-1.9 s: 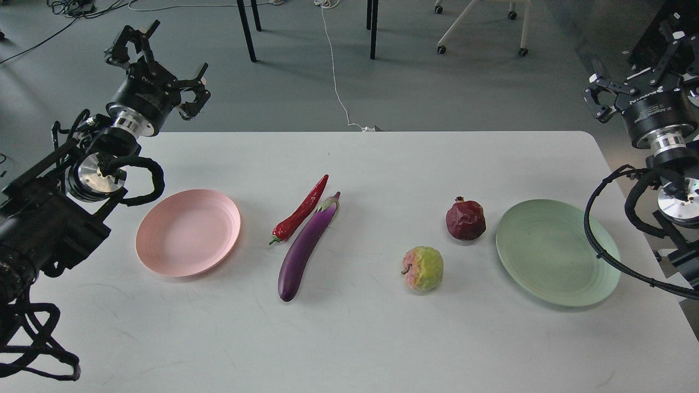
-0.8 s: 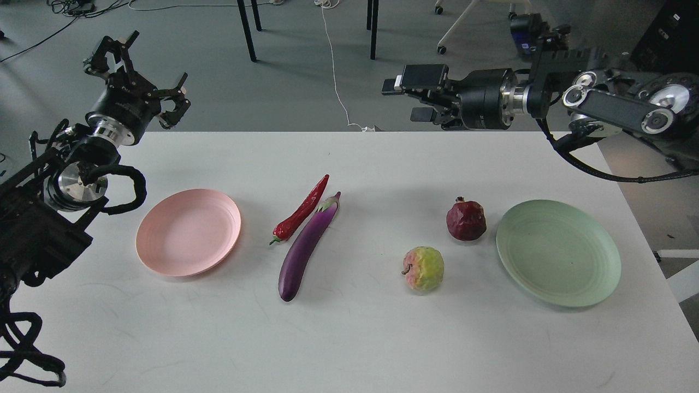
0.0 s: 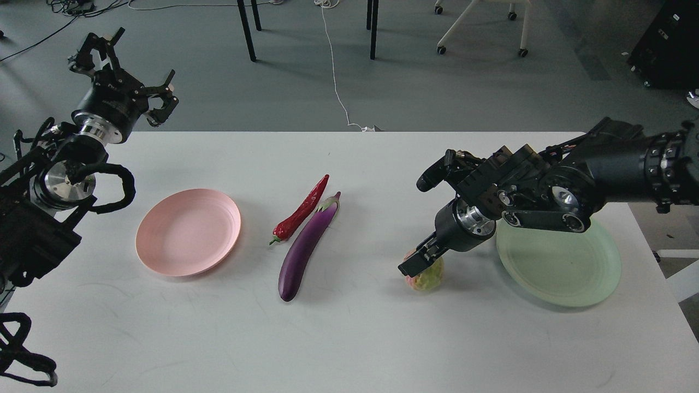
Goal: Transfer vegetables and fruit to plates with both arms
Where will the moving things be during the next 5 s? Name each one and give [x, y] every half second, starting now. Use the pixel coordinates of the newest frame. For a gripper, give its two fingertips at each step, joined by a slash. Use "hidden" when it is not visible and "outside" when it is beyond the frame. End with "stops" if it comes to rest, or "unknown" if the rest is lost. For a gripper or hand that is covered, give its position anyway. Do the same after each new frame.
green and pink apple: [423, 269] [427, 265] [524, 223] [566, 263] stops
dark red pomegranate: hidden hidden [465, 219] [465, 219] [465, 219] [465, 219] [471, 195] [548, 209] [560, 217] stops
robot's left gripper: [123, 33]/[171, 70] [119, 41]/[166, 78] [111, 39]/[159, 77] [118, 43]/[164, 80] [109, 42]/[157, 80] [105, 47]/[152, 84] [101, 55]/[148, 92] [98, 52]/[146, 89] [80, 24]/[131, 64] [158, 23]/[189, 72] [266, 94]/[246, 119]
robot's right gripper: [401, 272]/[426, 249] [409, 263]/[424, 248] [503, 221]/[522, 208] [547, 264]/[580, 243] [475, 213]/[505, 194] [457, 226]/[484, 206] [452, 214]/[470, 201] [540, 222]/[564, 206] [544, 219]/[580, 202] [526, 112]/[562, 117] [576, 32]/[564, 77]

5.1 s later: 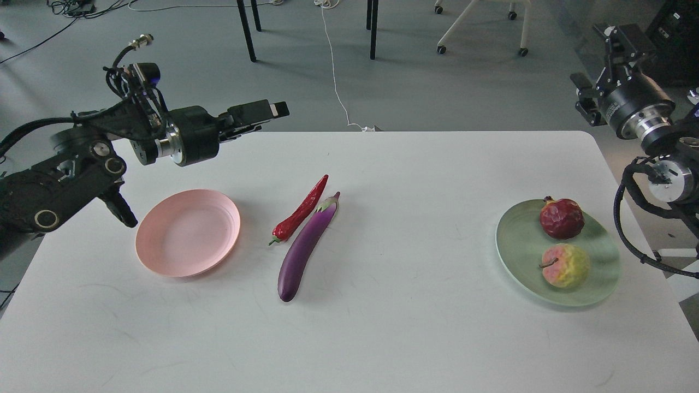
purple eggplant: [305, 247] [304, 246] [304, 246] [292, 228] [174, 224] [157, 232] stops
red chili pepper: [301, 213] [301, 213] [301, 213] [301, 213] [301, 213] [301, 213] [301, 213] [301, 213] [305, 216] [233, 206] [202, 229]
robot's left gripper: [285, 110]/[260, 126] [340, 229]/[314, 204] [325, 246]/[312, 231] [304, 221]/[298, 217] [180, 211]/[170, 209] [177, 221]/[152, 215] [279, 182]/[257, 169] [302, 224]/[287, 208] [302, 227]/[299, 224] [237, 202]/[234, 199] [189, 238]/[169, 224]
robot's right gripper: [600, 25]/[575, 72] [650, 71]/[591, 103] [663, 70]/[602, 100] [662, 71]/[601, 102] [649, 73]/[590, 103] [650, 68]/[591, 98] [654, 68]/[594, 99] [663, 68]/[601, 98] stops

